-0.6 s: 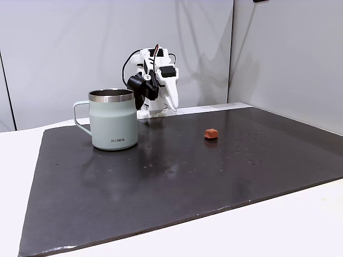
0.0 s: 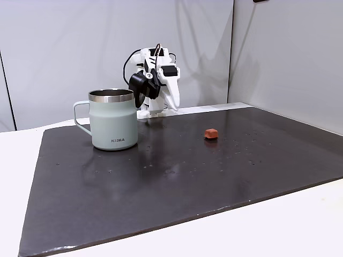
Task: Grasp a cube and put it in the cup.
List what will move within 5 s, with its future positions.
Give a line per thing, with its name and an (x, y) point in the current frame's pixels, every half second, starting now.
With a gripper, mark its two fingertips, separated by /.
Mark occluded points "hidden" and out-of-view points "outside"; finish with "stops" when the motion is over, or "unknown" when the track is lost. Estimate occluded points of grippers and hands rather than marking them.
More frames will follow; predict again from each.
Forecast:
gripper: (176, 109)/(176, 109) (185, 82)/(185, 82) (207, 79)/(207, 79) (219, 92)/(219, 92) (215, 105)/(218, 105) (212, 108)/(223, 109) (207, 121)/(218, 125) (205, 130)/(216, 137) (205, 134)/(216, 142) (208, 135)/(217, 140) (208, 134)/(212, 136)

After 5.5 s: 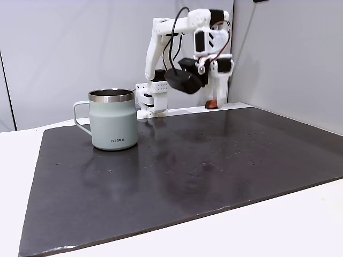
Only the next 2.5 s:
small red cube: (212, 104) (214, 71) (168, 54) (118, 53) (105, 70) hidden
gripper: (213, 107)/(218, 108) (215, 76)/(218, 74) (169, 60)/(170, 57) (120, 61)/(119, 59) (106, 76)/(105, 75) (108, 80)/(105, 79)

